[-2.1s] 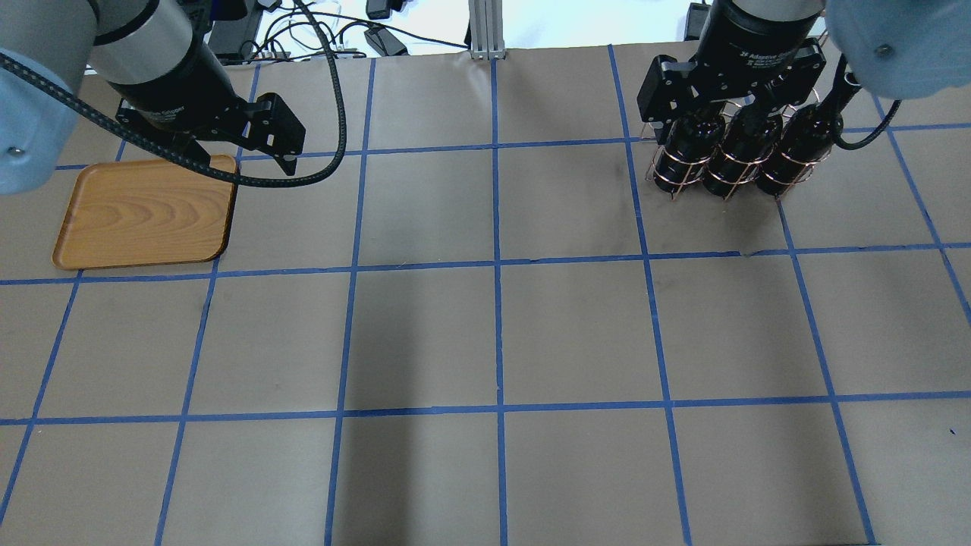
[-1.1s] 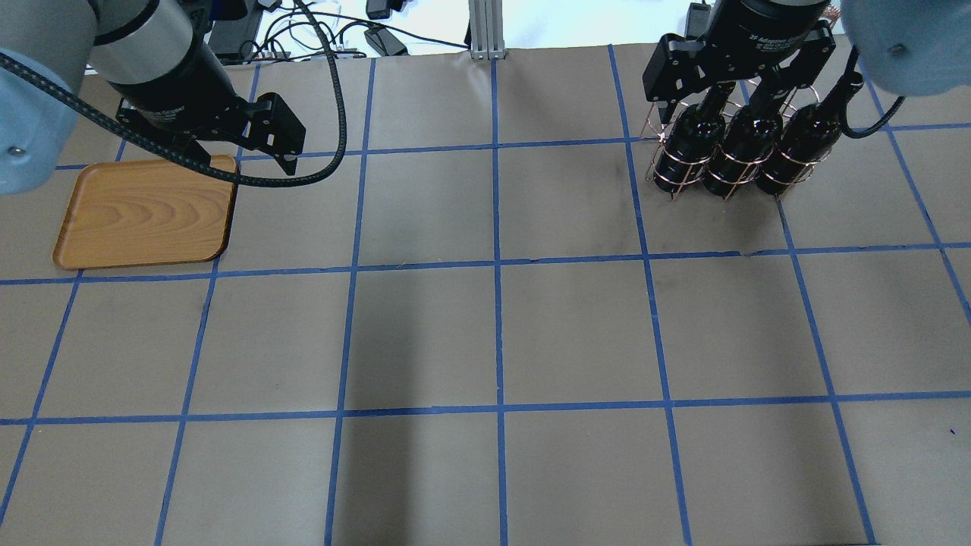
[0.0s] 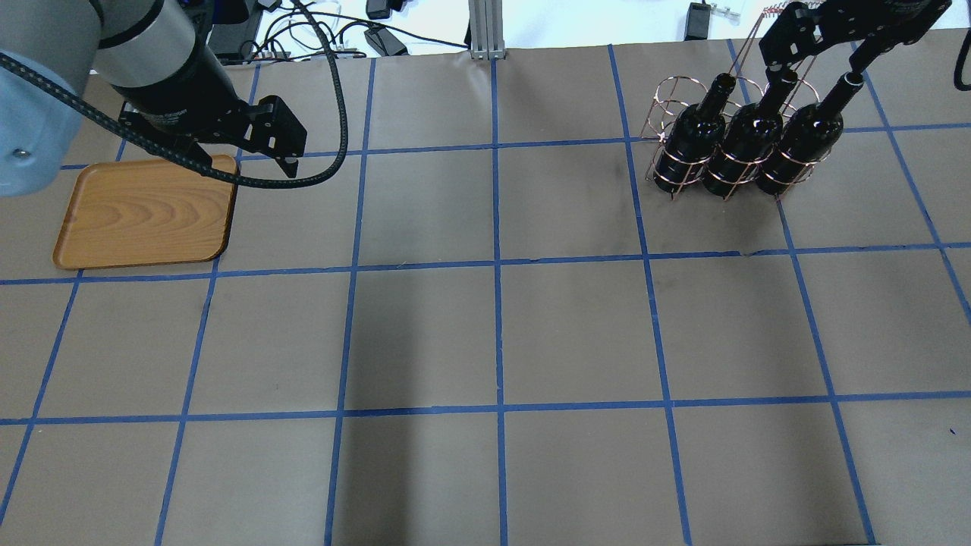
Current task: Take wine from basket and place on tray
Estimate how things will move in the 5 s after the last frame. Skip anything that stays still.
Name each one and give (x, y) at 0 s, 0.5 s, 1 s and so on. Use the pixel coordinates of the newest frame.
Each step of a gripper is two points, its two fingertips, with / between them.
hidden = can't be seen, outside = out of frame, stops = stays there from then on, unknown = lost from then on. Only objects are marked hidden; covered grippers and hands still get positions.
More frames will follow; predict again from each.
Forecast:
dark wine bottle: (748, 140) (748, 140) (748, 140) (748, 140) (749, 139) (757, 135) (773, 128) (788, 122) (713, 147) (606, 185) (498, 223)
robot's left gripper: (211, 169)/(290, 170) (211, 170)/(290, 170) (211, 169)/(290, 170) (211, 170)/(291, 171) (211, 170)/(291, 171) (211, 170)/(291, 171) (211, 170)/(291, 171) (211, 170)/(290, 171) (205, 167)/(285, 168) (197, 164)/(277, 171) (176, 167)/(257, 173)
robot's right gripper: (774, 77)/(853, 65) (775, 79)/(841, 67) (766, 89)/(823, 79) (768, 95)/(808, 89) (771, 95)/(798, 91) (772, 94)/(795, 91) (795, 65)/(820, 61) (831, 59)/(862, 54) (764, 82)/(797, 79) (604, 124)/(634, 123) (487, 182)/(513, 183)

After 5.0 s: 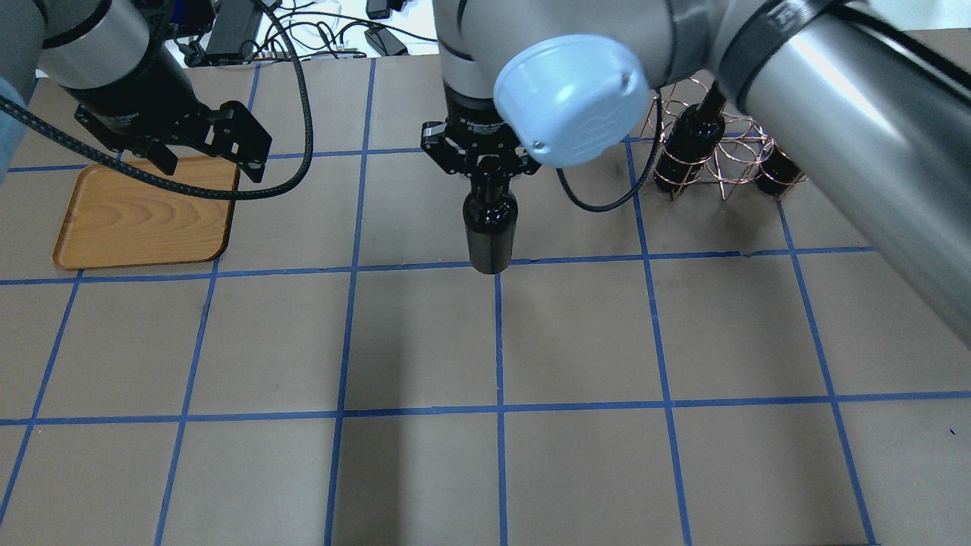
dark wine bottle: (490, 226) (461, 252) (439, 272) (433, 280) stops
robot's left gripper: (176, 168)/(257, 174) (177, 179)/(257, 184) (176, 181)/(256, 187) (175, 181)/(255, 186) (176, 181)/(256, 187) (177, 183)/(258, 187) (198, 200)/(280, 192) (329, 231)/(409, 226) (383, 236)/(455, 230) (381, 236)/(447, 228) (390, 245)/(449, 235)
robot's right gripper: (482, 186)/(508, 186) (433, 225)/(458, 225) (424, 243)/(448, 243) (416, 249)/(441, 250) (410, 248)/(445, 249) (409, 203)/(483, 208) (558, 100)/(638, 103) (677, 73)/(761, 71) (680, 100)/(764, 95) (653, 114)/(733, 113) (651, 119)/(731, 118)

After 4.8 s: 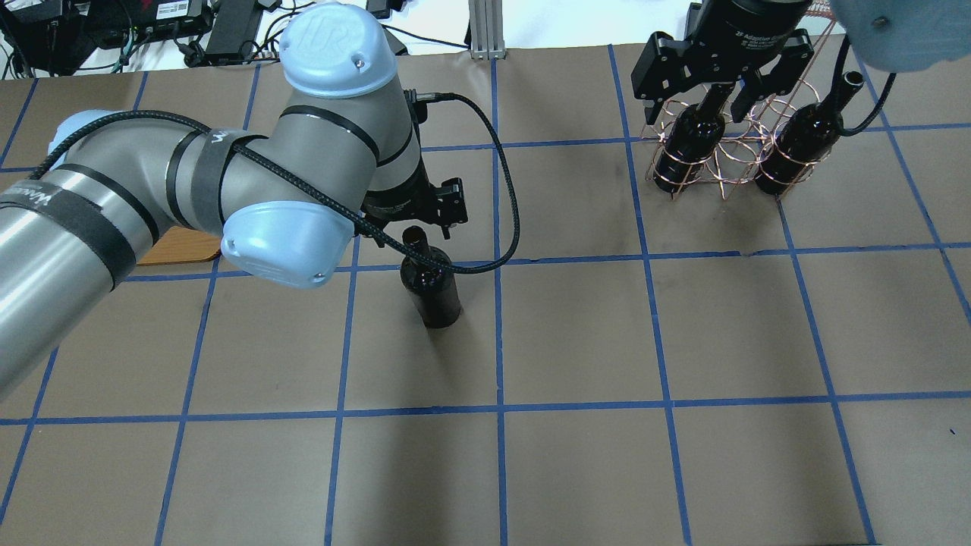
dark wine bottle: (431, 282) (431, 282) (431, 282) (435, 282) (382, 260) (276, 214) (188, 185) (159, 178) (149, 177) stops
robot's left gripper: (381, 239)/(445, 230) (403, 248)/(455, 238) (406, 249)/(449, 241) (413, 253)/(437, 249) (369, 232)/(394, 228) (236, 171)/(262, 169) (130, 139)/(155, 137) (90, 137)/(113, 134) (91, 137)/(112, 135) stops

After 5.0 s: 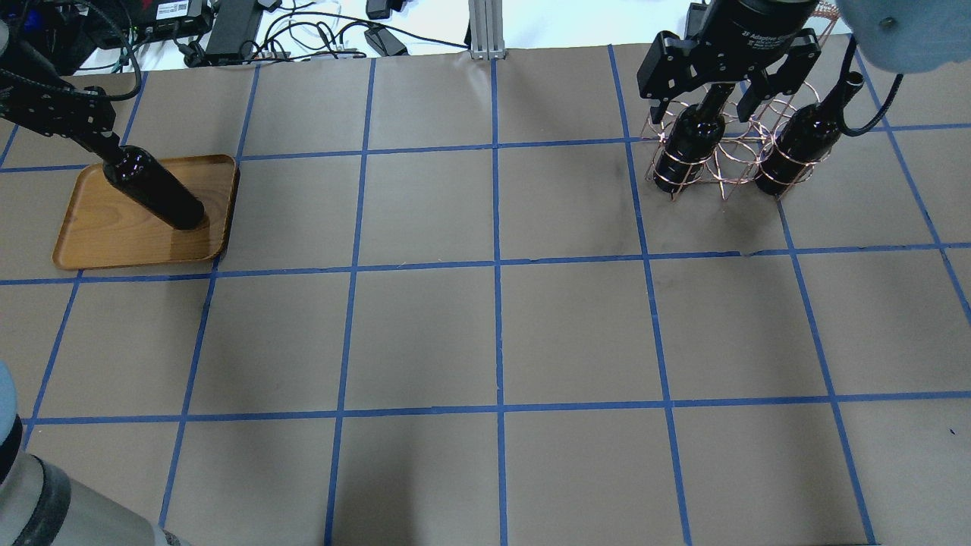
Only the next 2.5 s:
robot's left gripper: (90, 145)/(111, 143) (80, 146)/(112, 143) (56, 134)/(110, 129) (94, 115)/(156, 112) (207, 124)/(275, 130) (211, 150)/(289, 156)

